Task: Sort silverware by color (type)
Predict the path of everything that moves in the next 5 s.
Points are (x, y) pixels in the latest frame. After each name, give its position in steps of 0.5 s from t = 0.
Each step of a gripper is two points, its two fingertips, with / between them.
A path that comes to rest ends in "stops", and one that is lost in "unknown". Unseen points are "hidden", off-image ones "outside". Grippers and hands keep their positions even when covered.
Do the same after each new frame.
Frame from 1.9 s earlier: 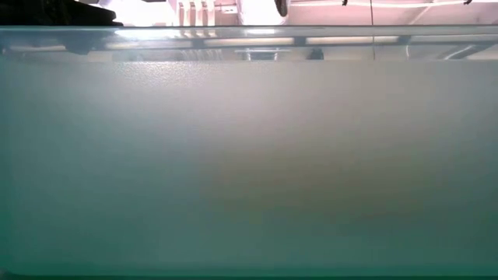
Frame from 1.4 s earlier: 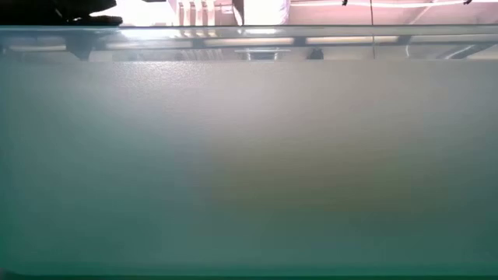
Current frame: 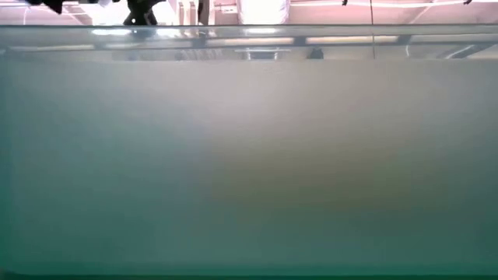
left gripper: (156, 27)/(126, 25) (166, 28)/(151, 25) (170, 28)/(158, 25) (152, 30)/(137, 27) (115, 53)/(95, 51) (83, 90)/(57, 90) (108, 100)/(75, 100) (130, 110)/(95, 110) (142, 119)/(110, 119) (134, 113)/(102, 113) (107, 102)/(79, 102)
right gripper: (206, 26)/(202, 25) (193, 26)/(189, 25) (187, 26)/(182, 25) (160, 24)/(155, 23) (143, 23)/(138, 22) outside outside (251, 3)/(247, 1) (258, 3)/(254, 1) stops

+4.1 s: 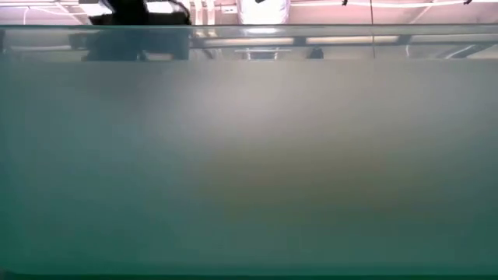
left gripper: (144, 121)/(113, 121) (131, 111)/(100, 111) (100, 100)/(72, 100) (93, 97)/(66, 97) (111, 104)/(85, 104) (134, 113)/(109, 113) (158, 122)/(134, 122) (176, 134)/(153, 134) (185, 149)/(165, 149) (190, 161)/(170, 161) (188, 166)/(177, 166)

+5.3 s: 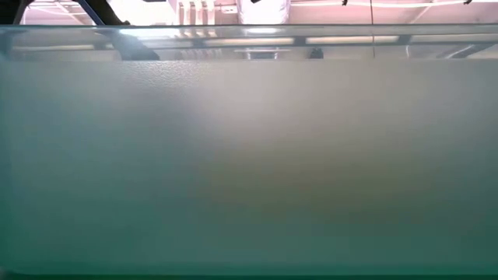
left gripper: (187, 167)/(181, 167) (187, 155)/(181, 155) (196, 126)/(190, 126) (212, 105)/(206, 105) (242, 124)/(235, 124) (256, 140)/(243, 140) (231, 142)/(216, 142) (206, 143)/(188, 143) (193, 152)/(173, 152) (197, 166)/(177, 166) (198, 173)/(179, 173)
right gripper: (254, 2)/(251, 0) (254, 2)/(251, 0) (262, 9)/(255, 3) (273, 14)/(265, 5) (287, 6)/(284, 2) outside outside outside (310, 11)/(303, 3) stops

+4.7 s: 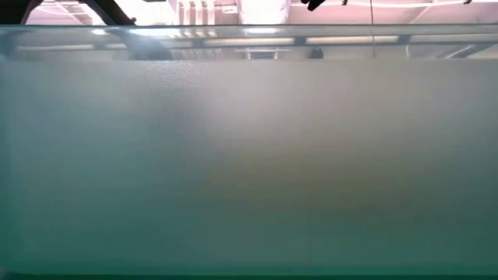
left gripper: (198, 171)/(179, 171) (198, 175)/(179, 175) (196, 177)/(185, 177) (195, 171)/(188, 171) (210, 117)/(204, 117) (226, 51)/(219, 51) (209, 34)/(202, 34) (204, 38)/(197, 38) (214, 66)/(206, 66) outside outside

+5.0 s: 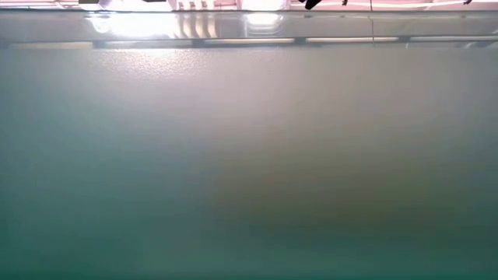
left gripper: outside outside outside outside outside outside outside (206, 114)/(198, 114) (249, 146)/(237, 146) (249, 154)/(230, 154) (220, 149)/(200, 149)

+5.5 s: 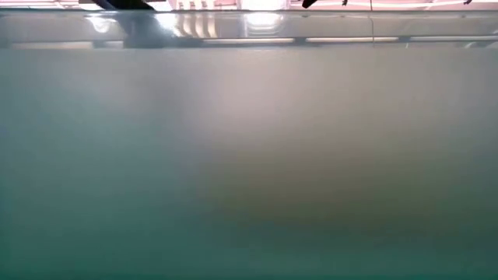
left gripper: (191, 144)/(171, 144) (195, 158)/(176, 158) (200, 173)/(181, 173) (202, 181)/(185, 181) (200, 183)/(190, 183) (198, 179)/(191, 179) (198, 158)/(192, 158) (215, 137)/(208, 137) (222, 142)/(212, 142) (228, 148)/(215, 148) (233, 152)/(218, 152)

